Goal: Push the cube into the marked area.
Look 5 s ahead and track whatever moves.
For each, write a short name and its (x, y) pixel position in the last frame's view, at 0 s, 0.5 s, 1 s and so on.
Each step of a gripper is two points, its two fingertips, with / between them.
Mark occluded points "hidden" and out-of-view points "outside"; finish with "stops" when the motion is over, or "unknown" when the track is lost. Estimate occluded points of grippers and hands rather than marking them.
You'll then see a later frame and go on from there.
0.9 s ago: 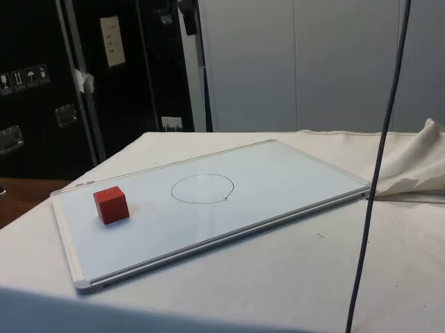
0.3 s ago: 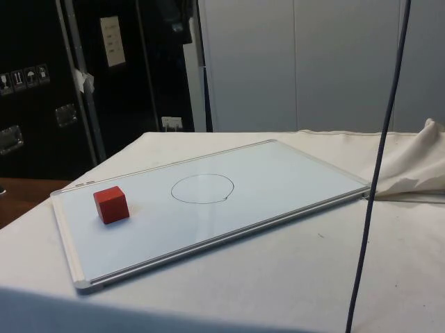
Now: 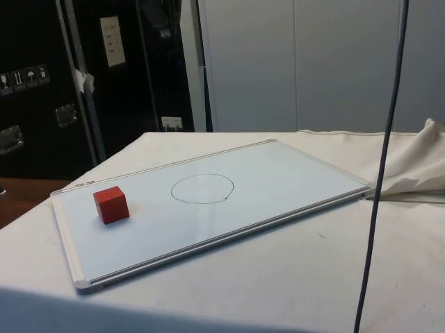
red cube: (111, 205) (111, 205) (111, 205) (111, 205) (111, 205) (111, 205) (111, 205) (111, 205) (111, 205) (120, 202) (133, 198)
black robot gripper: (168, 49)/(171, 47) (150, 61)/(153, 60) (118, 78)/(121, 77) (86, 100)/(89, 98) (62, 131)/(65, 129) (63, 158)/(66, 156) (66, 185)/(69, 182) (75, 203)/(78, 201) (84, 211)/(87, 209) (97, 205)/(100, 203) (112, 201)/(115, 199)

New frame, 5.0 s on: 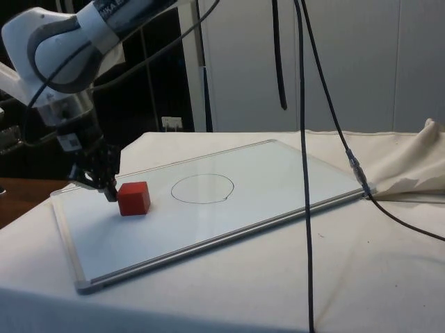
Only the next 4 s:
red cube: (133, 198) (145, 195) (156, 191) (167, 186) (181, 183) (190, 183) stops
black robot gripper: (112, 201)/(115, 199) (127, 203)/(130, 201) (139, 198)/(143, 196) (149, 190)/(152, 188) (162, 189)/(165, 186) (173, 191)/(176, 189) (172, 188)/(175, 185) (161, 178)/(164, 176) (154, 173)/(157, 170)

